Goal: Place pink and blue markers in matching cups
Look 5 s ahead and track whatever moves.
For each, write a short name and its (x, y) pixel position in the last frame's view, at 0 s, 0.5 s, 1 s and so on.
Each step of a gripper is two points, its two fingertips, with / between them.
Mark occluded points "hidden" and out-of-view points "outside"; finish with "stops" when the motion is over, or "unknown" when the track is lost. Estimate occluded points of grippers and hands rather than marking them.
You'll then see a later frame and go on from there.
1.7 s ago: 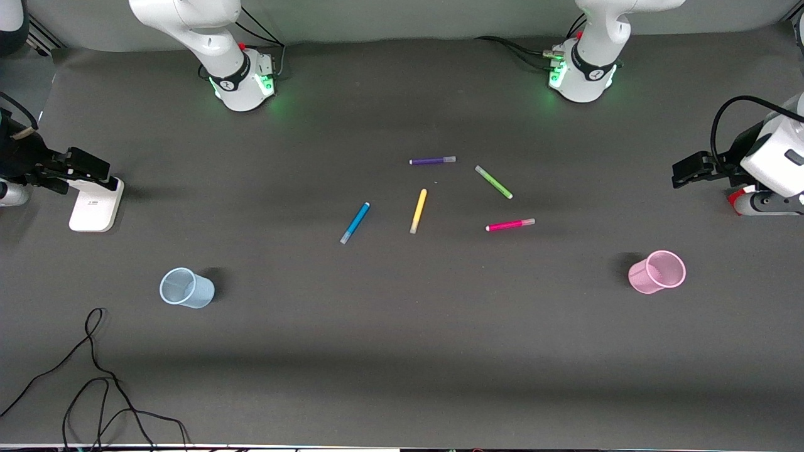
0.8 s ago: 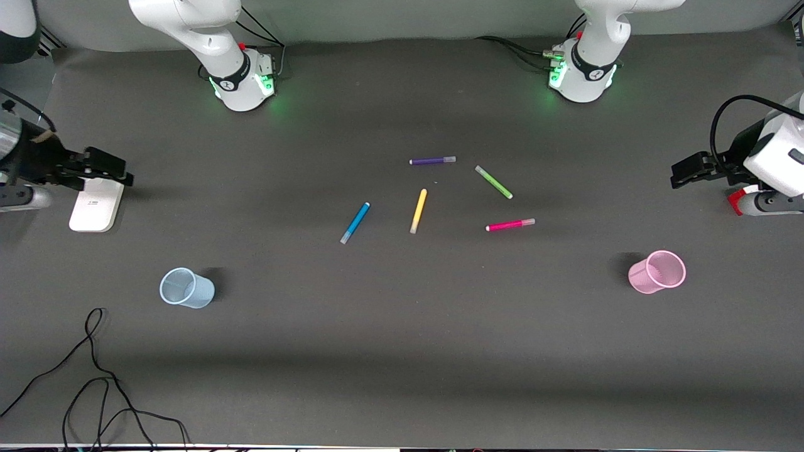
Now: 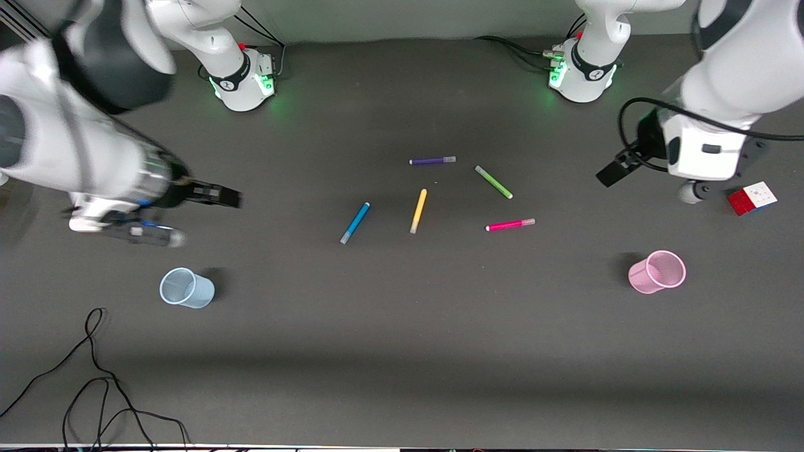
blue marker: (356, 222) (356, 222) (356, 222) (356, 222) (356, 222) hidden hidden (304, 235) (189, 243) (159, 246) (168, 255)
robot's left gripper: (603, 180)/(639, 150) (563, 191)/(582, 151) (546, 213)/(545, 172) (535, 231)/(532, 194) (526, 250)/(521, 217) (518, 257)/(513, 226) (514, 255)/(509, 225) stops
robot's right gripper: (196, 196)/(238, 203) (295, 202)/(331, 219) (316, 209)/(344, 233) (335, 202)/(359, 224) (347, 196)/(369, 216) (353, 199)/(370, 215) (361, 208)/(365, 212) (326, 220)/(330, 225) (203, 224)/(207, 231) (159, 221)/(163, 226) (180, 238)/(183, 242)

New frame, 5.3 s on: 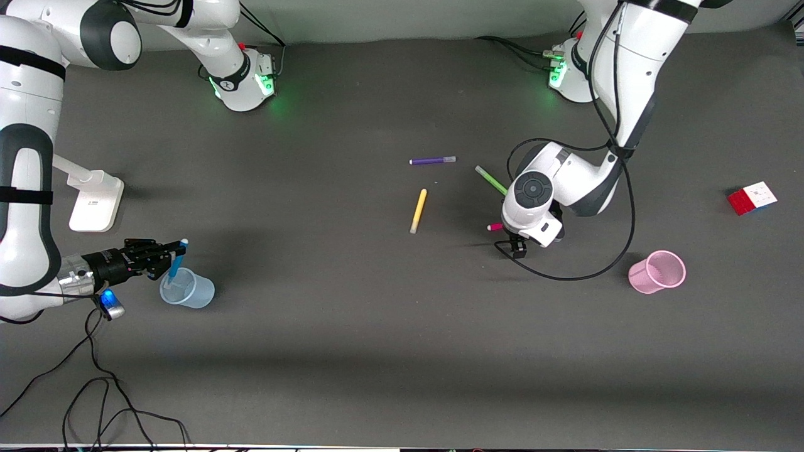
blue marker: (176, 262) (180, 269) (187, 284) stops
pink marker: (511, 225) (513, 231) (516, 239) (545, 251) (609, 240) (676, 228) (696, 226) (682, 237) (666, 245) (662, 254) (658, 263)
robot's left gripper: (515, 250)/(510, 220) (515, 247)/(512, 229) (516, 243)/(514, 237) (547, 258)/(545, 252) (604, 246)/(605, 239) (679, 227)/(684, 222) (695, 223)/(702, 222) (677, 236)/(685, 235) (661, 242)/(673, 242) (666, 248)/(706, 247) (696, 244)/(741, 242)
robot's right gripper: (181, 245)/(185, 249) (185, 252)/(189, 255) (181, 250)/(190, 262) (160, 251)/(176, 272) (115, 248)/(138, 266) (84, 225)/(113, 234) (55, 197)/(89, 202) (42, 188)/(78, 191) (48, 183)/(87, 183) (107, 188)/(151, 186) (100, 173)/(148, 166)

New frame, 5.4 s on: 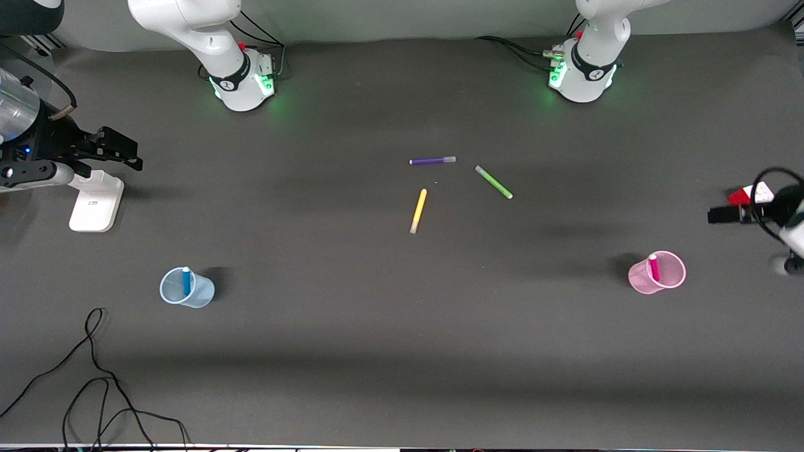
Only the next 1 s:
robot's left gripper: (712, 218)/(763, 216) (686, 178)/(739, 178) (676, 175)/(728, 177)
robot's right gripper: (92, 173)/(139, 166) (88, 170)/(135, 164) (72, 159)/(117, 152)

